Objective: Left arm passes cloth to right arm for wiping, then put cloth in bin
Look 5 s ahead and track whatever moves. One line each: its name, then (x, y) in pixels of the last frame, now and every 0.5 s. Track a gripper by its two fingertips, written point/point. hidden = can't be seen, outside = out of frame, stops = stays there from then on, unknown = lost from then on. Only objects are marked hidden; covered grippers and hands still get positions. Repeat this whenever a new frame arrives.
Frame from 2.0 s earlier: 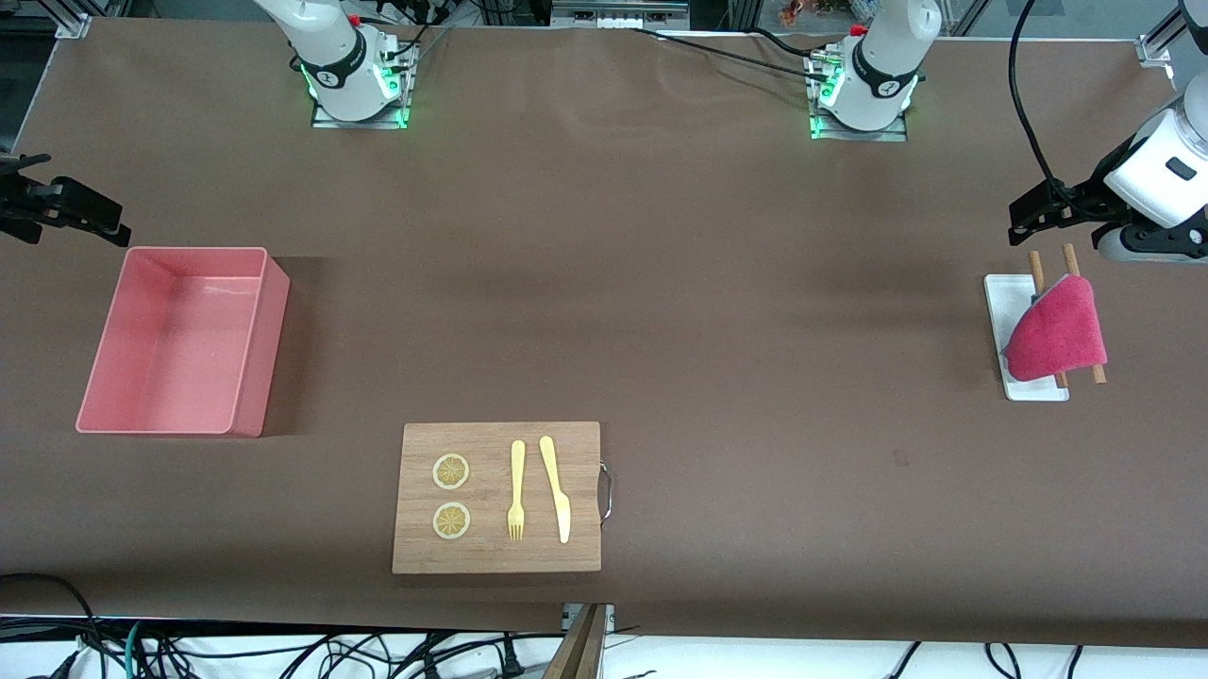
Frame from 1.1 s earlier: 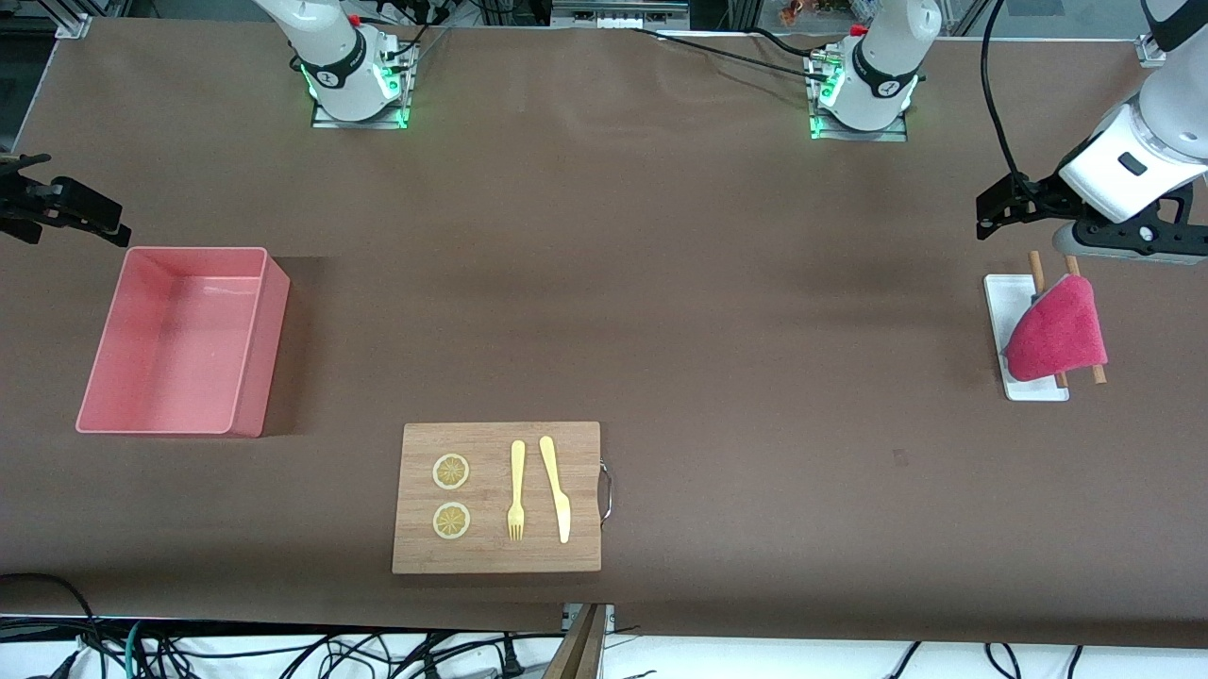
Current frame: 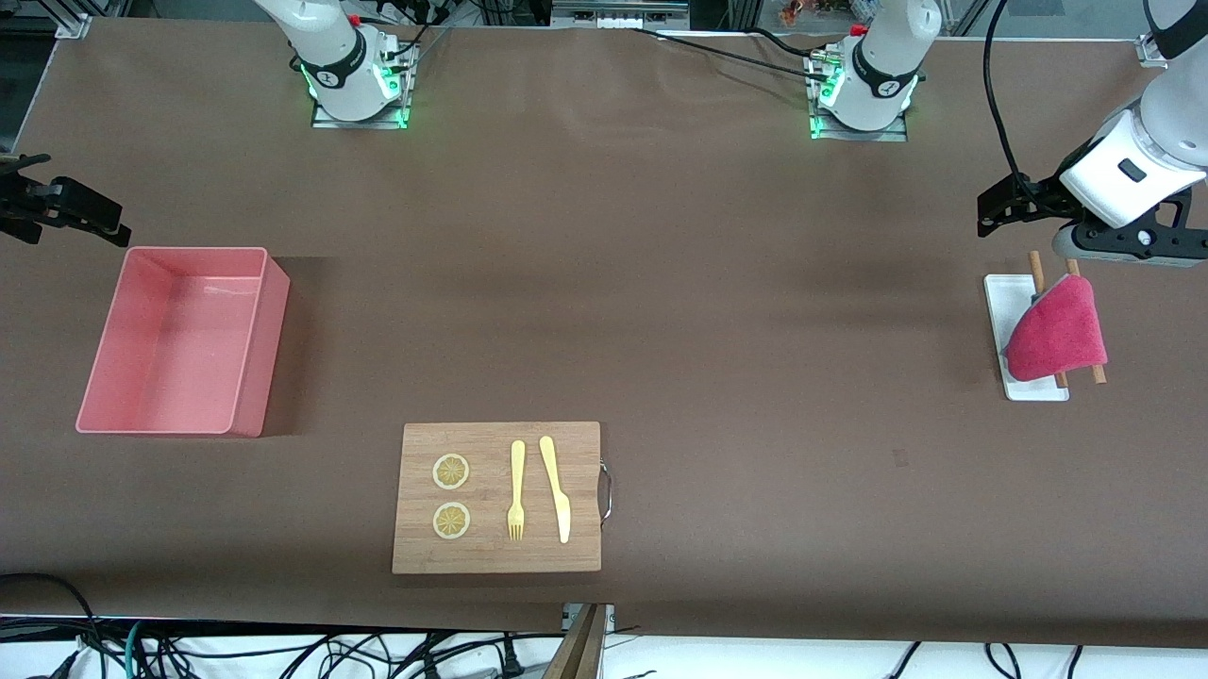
robot's left gripper: (983, 229)/(1058, 235) (980, 229)/(1055, 235) (988, 228)/(1062, 233) (1022, 226)/(1097, 231) (1027, 253)/(1094, 261) (1040, 268)/(1088, 281) (1044, 273)/(1073, 282) (1045, 273)/(1076, 282) (1056, 276)/(1089, 286) (1051, 278)/(1085, 287) (1050, 278)/(1078, 285)
robot's right gripper: (42, 237)/(124, 240) (39, 236)/(121, 240) (36, 236)/(119, 239) (37, 236)/(119, 240) (37, 236)/(119, 240) (37, 236)/(119, 240) (37, 236)/(119, 240) (37, 237)/(119, 240) (37, 238)/(119, 242) (52, 257)/(131, 261) (95, 284)/(169, 289)

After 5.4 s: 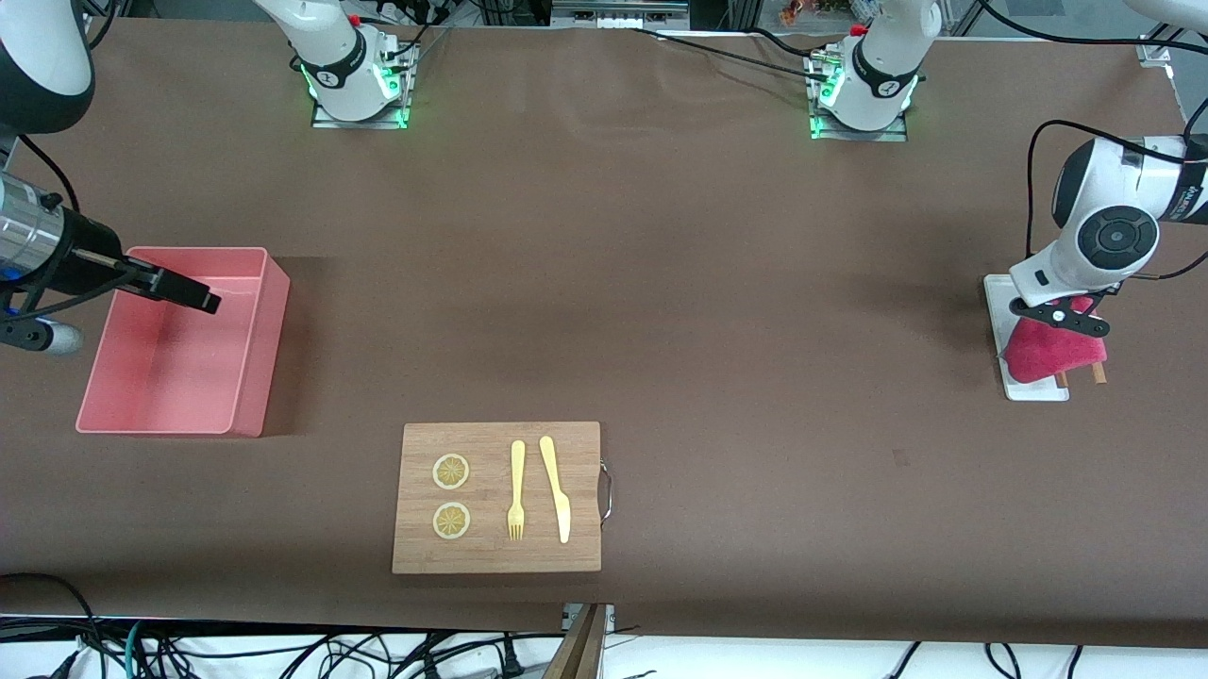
pink and grey cloth: (1053, 336) (1046, 331) (980, 303) (899, 284) (777, 279) (674, 281) (623, 274) stops
robot's left gripper: (1059, 280)/(1068, 282) (1066, 275)/(1067, 275) (1068, 254)/(1070, 254) (963, 223)/(965, 223) (798, 211)/(800, 211) (678, 224)/(679, 223) (620, 229)/(621, 228) stops
robot's right gripper: (155, 289)/(215, 306) (255, 318)/(300, 347) (356, 336)/(389, 378) (457, 355)/(476, 405) (544, 359)/(554, 412) (595, 346)/(607, 396) (631, 330)/(644, 377) (644, 335)/(649, 353) (637, 356)/(637, 357) (615, 376)/(617, 385) (601, 347)/(618, 388)

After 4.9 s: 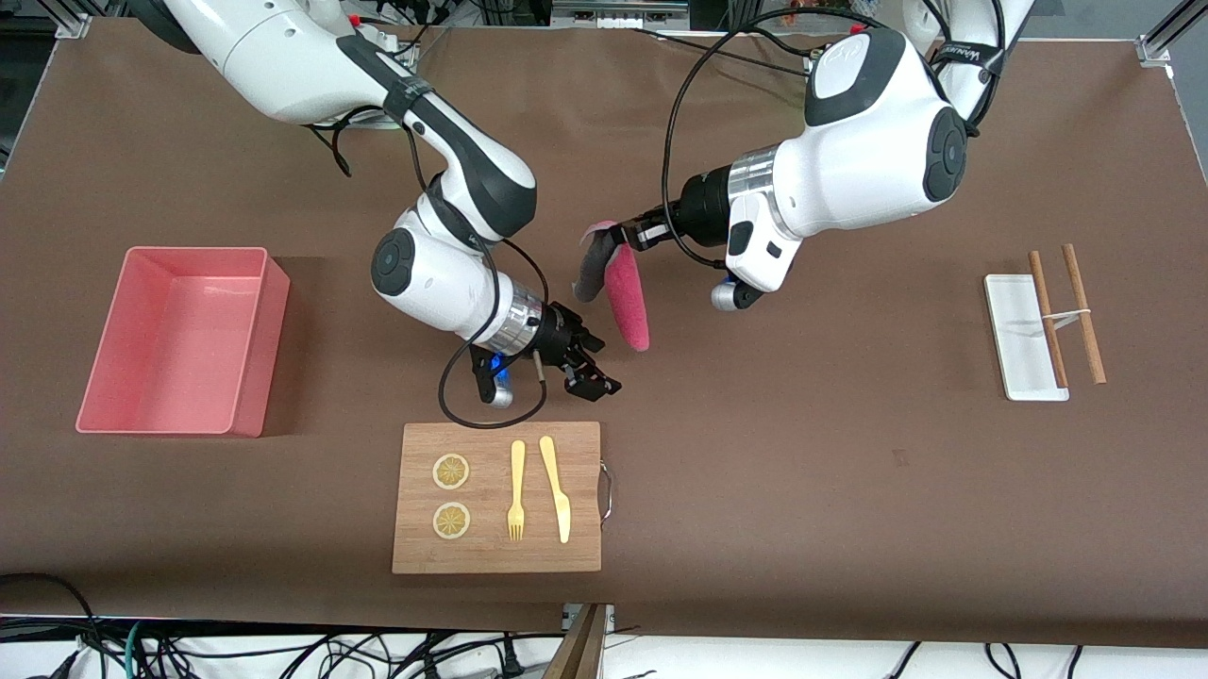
pink and grey cloth: (619, 281) (620, 281) (621, 281) (620, 281) (619, 281) (617, 281) (591, 292) (591, 304) (572, 309) (483, 322) (392, 335)
robot's left gripper: (613, 233)/(614, 232) (612, 233)/(614, 232) (612, 233)/(613, 232) (612, 233)/(613, 232) (612, 233)/(613, 232) (612, 233)/(613, 232) (606, 237)/(620, 228) (609, 238)/(658, 216) (671, 261)/(723, 237) (732, 299)/(791, 283) (844, 309)/(915, 314)
robot's right gripper: (602, 352)/(616, 389) (557, 342)/(579, 389) (546, 306)/(569, 356) (572, 264)/(597, 311) (590, 240)/(611, 276) (605, 249)/(606, 251) (594, 266)/(594, 267) (572, 268)/(572, 269) (540, 265)/(540, 266) (434, 307)/(435, 308) (325, 320)/(326, 320)

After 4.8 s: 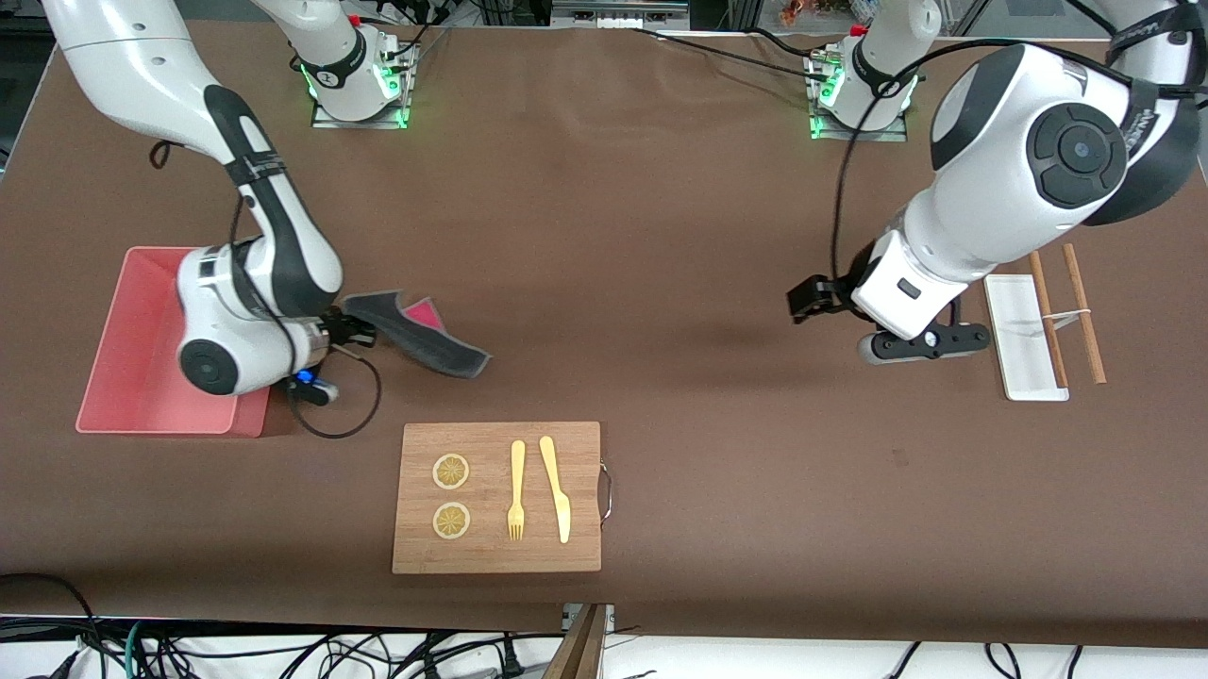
pink and grey cloth: (415, 334) (362, 337) (415, 349) (495, 344) (586, 323) (584, 318) (507, 323) (411, 308) (310, 285) (161, 268) (157, 283)
robot's left gripper: (795, 315)/(860, 309) (917, 292)/(992, 309) (978, 263)/(1054, 276) (962, 250)/(1034, 263) (955, 250)/(1027, 264) (962, 253)/(1035, 267) stops
robot's right gripper: (364, 316)/(365, 317) (309, 323)/(310, 324) (401, 328)/(402, 328) (516, 324)/(516, 325) (583, 304)/(584, 304) (538, 291)/(539, 292) (455, 313)/(456, 313) (369, 317)/(370, 317) (294, 279)/(295, 279) (100, 238)/(101, 238) (115, 269)/(115, 269)

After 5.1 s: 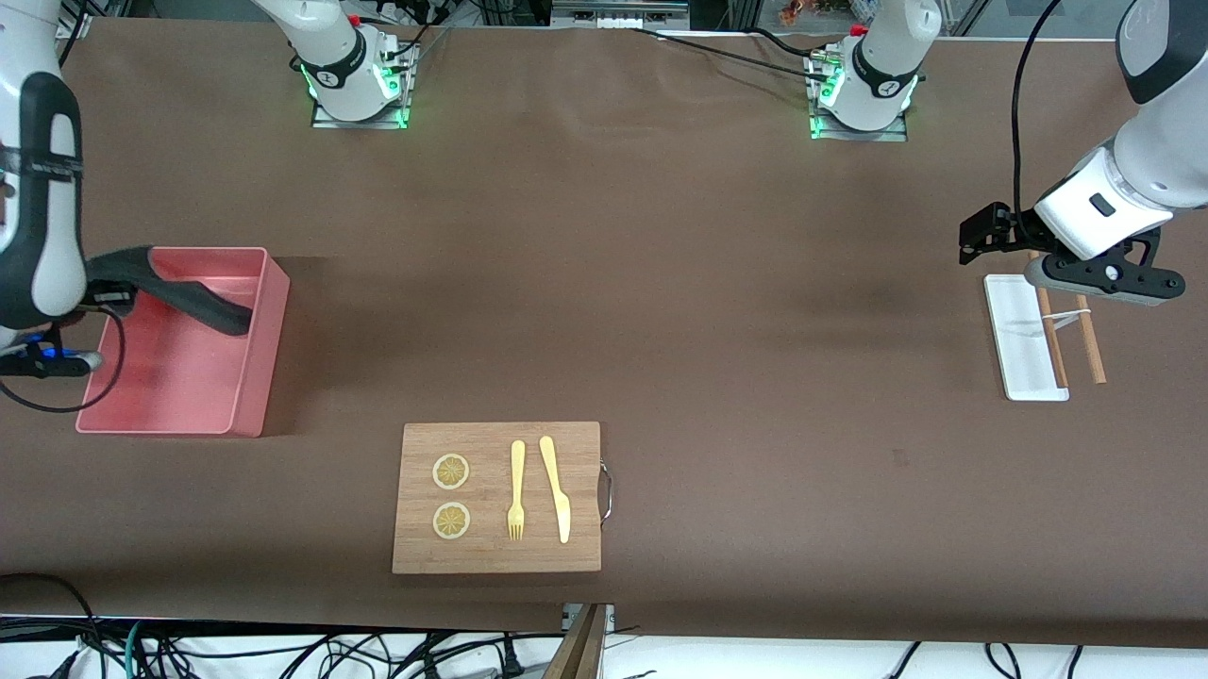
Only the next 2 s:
pink and grey cloth: (174, 290) (191, 324) (191, 338) (185, 353) (185, 353)
robot's right gripper: (130, 283)/(131, 284) (163, 324)/(170, 324) (115, 331)/(162, 332) (65, 314)/(133, 307) (76, 278)/(151, 276)

